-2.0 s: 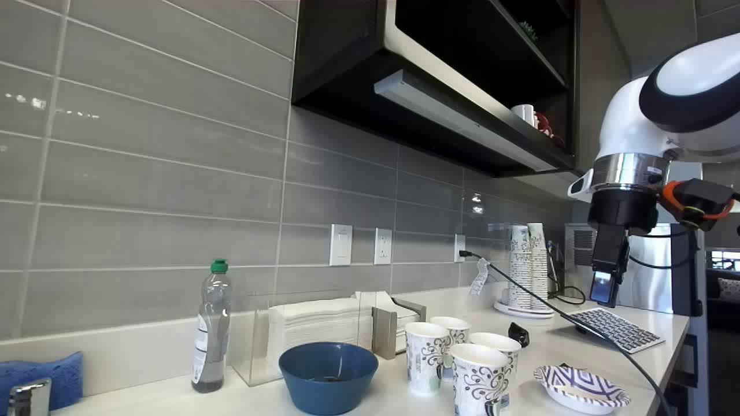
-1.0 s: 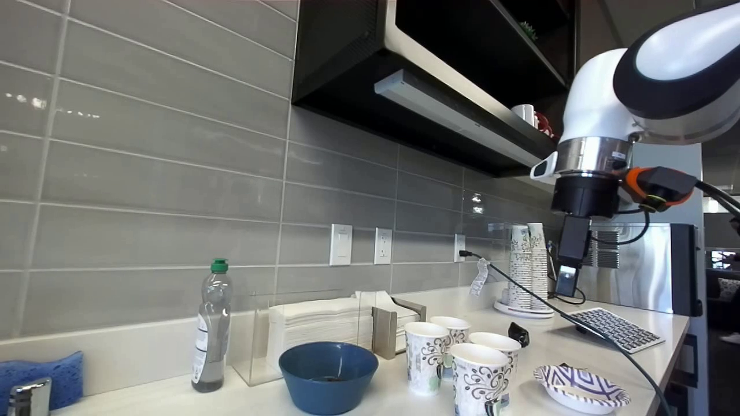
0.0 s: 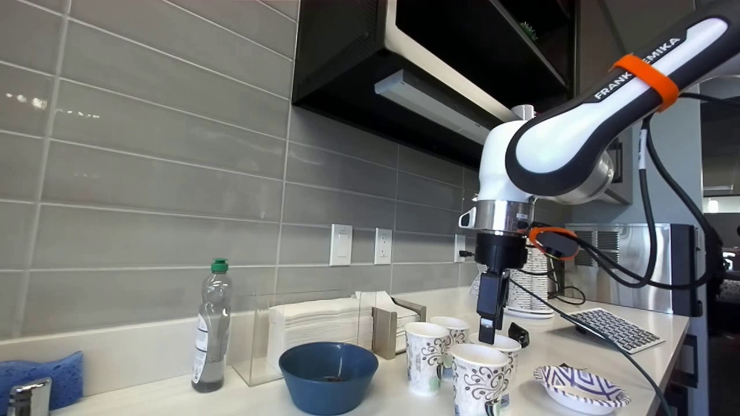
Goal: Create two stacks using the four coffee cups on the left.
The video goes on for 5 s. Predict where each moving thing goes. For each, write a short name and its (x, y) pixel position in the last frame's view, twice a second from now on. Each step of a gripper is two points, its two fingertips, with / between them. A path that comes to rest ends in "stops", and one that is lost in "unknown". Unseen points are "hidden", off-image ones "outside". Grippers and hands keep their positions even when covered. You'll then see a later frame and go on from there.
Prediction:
patterned paper coffee cup: (479, 389) (479, 389) (478, 389) (478, 384) (494, 370) (499, 309) (478, 276) (457, 281) (447, 283) (442, 287) (438, 290)
patterned paper coffee cup: (494, 372) (494, 372) (489, 373) (487, 369) (500, 358) (505, 305) hidden (464, 280) (457, 282) (453, 286) (450, 289)
gripper: (496, 328)/(488, 342) (489, 342)/(480, 356) (483, 353)/(478, 360) (481, 353)/(480, 354) (494, 341)/(493, 341) (502, 282)/(502, 283) (480, 252)/(479, 252) (460, 257)/(459, 258) (451, 263)/(450, 264) (449, 267)/(449, 267) (445, 270)/(444, 270)

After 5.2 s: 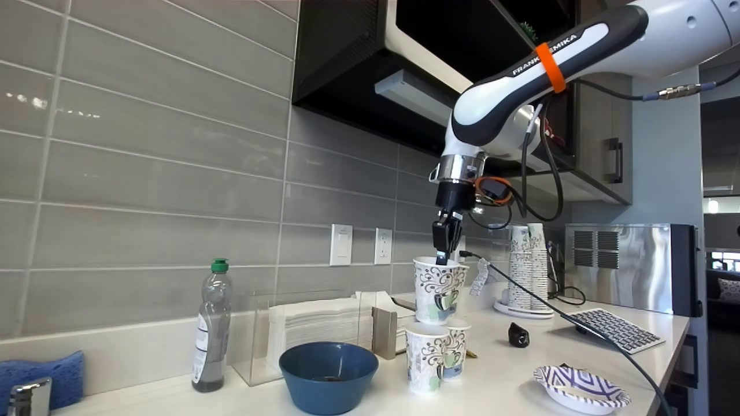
patterned paper coffee cup: (436, 291) (434, 292) (433, 292) (433, 292) (433, 292) (432, 295) (431, 295) (430, 303) (428, 330) (425, 351) (425, 351)
patterned paper coffee cup: (449, 290) (447, 292) (446, 292) (446, 292) (446, 291) (445, 294) (445, 294) (446, 294) (447, 296) (449, 303) (449, 326)

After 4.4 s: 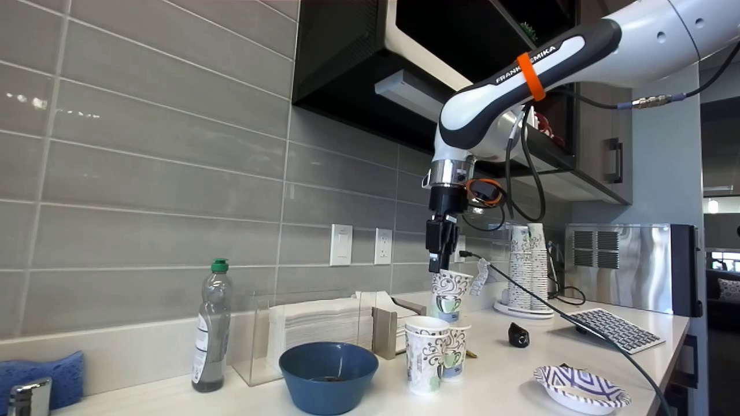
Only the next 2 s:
patterned paper coffee cup: (449, 298) (449, 321) (450, 341) stops
gripper: (444, 272)/(436, 273) (449, 269)/(434, 271) (449, 269)/(435, 271) (459, 264)/(444, 266) (467, 271)/(446, 274)

